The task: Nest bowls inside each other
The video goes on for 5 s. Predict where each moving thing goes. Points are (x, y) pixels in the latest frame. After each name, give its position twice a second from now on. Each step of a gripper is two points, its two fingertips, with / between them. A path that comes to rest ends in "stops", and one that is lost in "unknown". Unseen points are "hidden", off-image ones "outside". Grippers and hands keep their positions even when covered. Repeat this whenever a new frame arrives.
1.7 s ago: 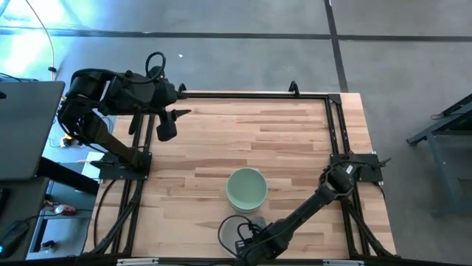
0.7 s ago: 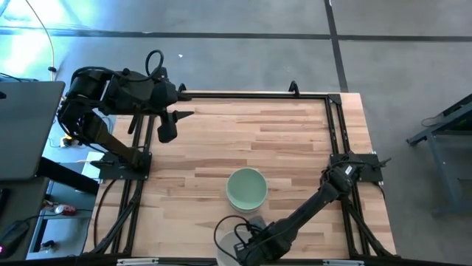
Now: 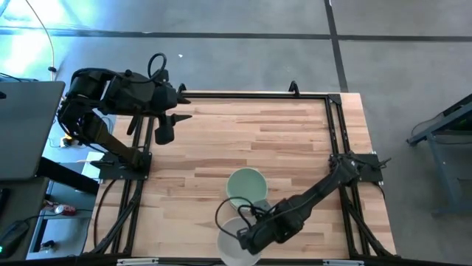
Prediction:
white bowl: (240, 242) (240, 219) (238, 198) (238, 187) (243, 185) (247, 185) (248, 186) (246, 188) (246, 189) stops
robot's left gripper: (191, 104)/(192, 116) (190, 103)/(192, 116) (190, 103)/(191, 116) (189, 104)/(190, 116) (181, 100)/(183, 112) stops
robot's right gripper: (259, 237)/(259, 237) (264, 211)/(264, 211) (256, 192)/(256, 192) (254, 181)/(254, 181) (266, 182)/(266, 182) (267, 179)/(267, 179) (266, 180)/(266, 180) (265, 182)/(265, 182) (264, 182)/(264, 182) (263, 185)/(266, 184) (263, 187)/(267, 185)

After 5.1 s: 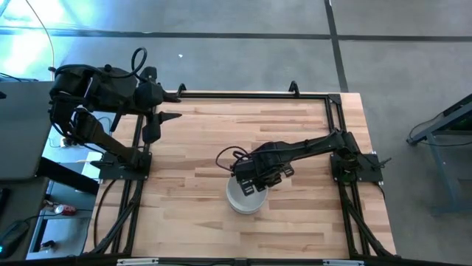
robot's left gripper: (181, 102)/(182, 115) (181, 102)/(182, 114) (181, 102)/(182, 114) (181, 102)/(182, 114) (181, 102)/(182, 115) (181, 102)/(182, 115) (181, 103)/(182, 116) (181, 104)/(182, 116) (185, 114)/(185, 126) (202, 130)/(201, 144) (212, 130)/(211, 146)
robot's right gripper: (263, 187)/(268, 185) (264, 183)/(268, 181) (266, 182)/(266, 182) (265, 182)/(265, 182) (264, 182)/(264, 182) (262, 185)/(262, 185) (259, 185)/(260, 185) (252, 180)/(260, 176) (248, 167)/(254, 160) (258, 158)/(261, 148) (275, 152)/(277, 141)

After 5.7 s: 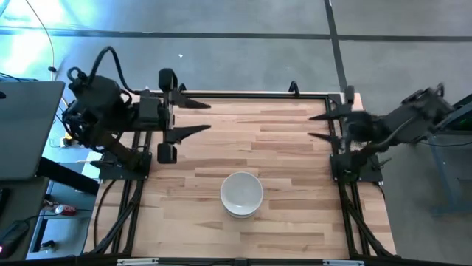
robot's left gripper: (212, 107)/(212, 125) (192, 65)/(194, 82) (182, 77)/(182, 92) (166, 78)/(166, 92) (162, 78)/(164, 91) (167, 87)/(168, 99) (178, 101)/(180, 112) (183, 112)/(185, 122) (191, 126)/(191, 136) (196, 141)/(195, 150) (194, 144)/(193, 154)
robot's right gripper: (307, 133)/(308, 121) (350, 96)/(351, 83) (349, 102)/(350, 92) (349, 113)/(348, 104) (339, 113)/(340, 107) (346, 111)/(346, 105) (348, 111)/(348, 105) (348, 114)/(347, 108) (346, 116)/(346, 110) (349, 113)/(349, 107) (350, 111)/(350, 105)

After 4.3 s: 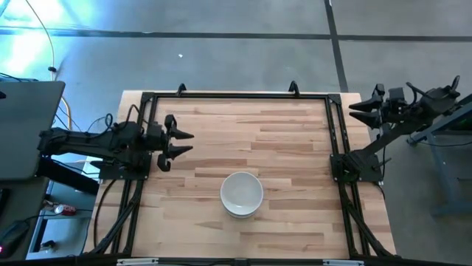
robot's left gripper: (195, 136)/(193, 146) (194, 143)/(193, 153) (195, 145)/(193, 155) (202, 148)/(202, 156) (191, 139)/(190, 149) (173, 131)/(173, 141) (178, 137)/(178, 146) (183, 139)/(183, 148) stops
robot's right gripper: (348, 114)/(347, 108) (350, 111)/(349, 105) (350, 111)/(350, 105) (350, 110)/(350, 104) (349, 111)/(349, 106) (349, 112)/(349, 106) (348, 111)/(348, 105) (350, 108)/(350, 102) (350, 109)/(349, 103) (349, 124)/(347, 119) (337, 138)/(337, 132)

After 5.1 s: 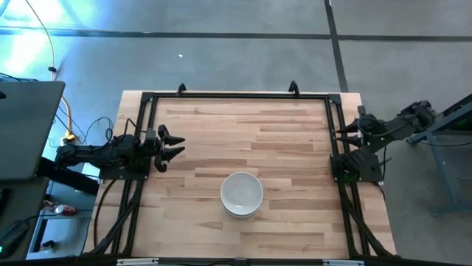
robot's right gripper: (336, 139)/(335, 133) (335, 145)/(334, 139) (337, 150)/(335, 145) (318, 163)/(316, 158) (311, 168)/(309, 163) (310, 174)/(307, 170) (306, 182)/(304, 178) (302, 164)/(301, 159) (300, 146)/(301, 142) (297, 147)/(298, 143) (297, 159)/(296, 154)

